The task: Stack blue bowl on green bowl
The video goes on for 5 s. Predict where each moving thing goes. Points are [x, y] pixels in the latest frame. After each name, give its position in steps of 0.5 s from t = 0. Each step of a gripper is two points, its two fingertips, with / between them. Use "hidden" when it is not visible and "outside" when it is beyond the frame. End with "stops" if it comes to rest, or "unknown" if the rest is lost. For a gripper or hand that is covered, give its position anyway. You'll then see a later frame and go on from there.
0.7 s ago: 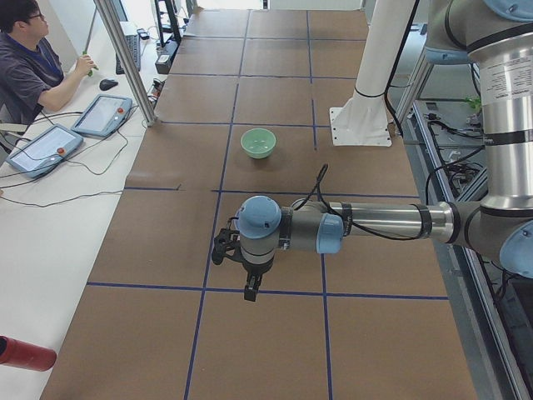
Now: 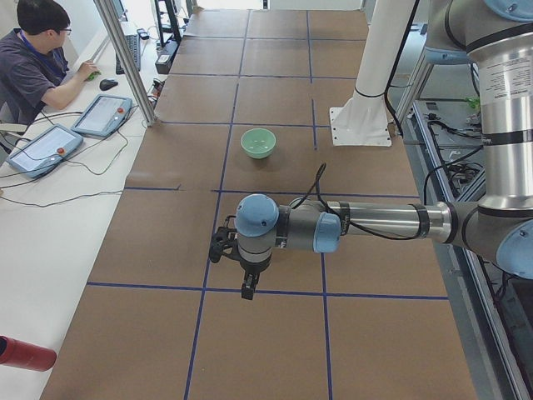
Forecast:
blue bowl: hidden hidden hidden [254, 227] [254, 227] [254, 225] [253, 208] [252, 189] [250, 150] [250, 131] [254, 136]
robot gripper: [247, 299]/[250, 292] [247, 284]/[250, 277] [248, 269]/[250, 262] [249, 256]/[250, 249] [253, 252]/[253, 245] [256, 246]/[256, 239] [255, 227]/[255, 221] [255, 204]/[255, 199] [256, 162]/[259, 158] [258, 140]/[262, 135] [262, 143]/[266, 138]

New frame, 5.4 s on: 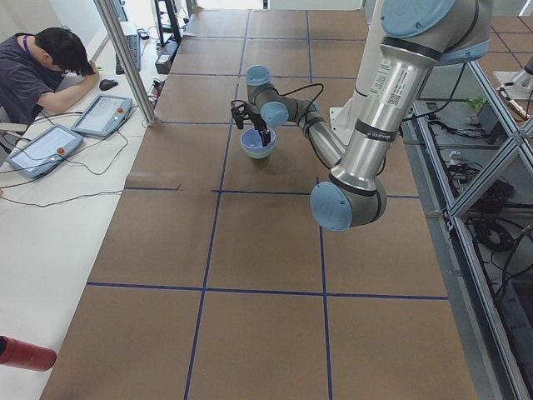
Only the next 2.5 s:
robot gripper: [265, 146]/[269, 141] [250, 168]/[252, 163] [246, 220]/[248, 213] [243, 275]/[247, 269] [245, 294]/[249, 288] [247, 305]/[251, 298]

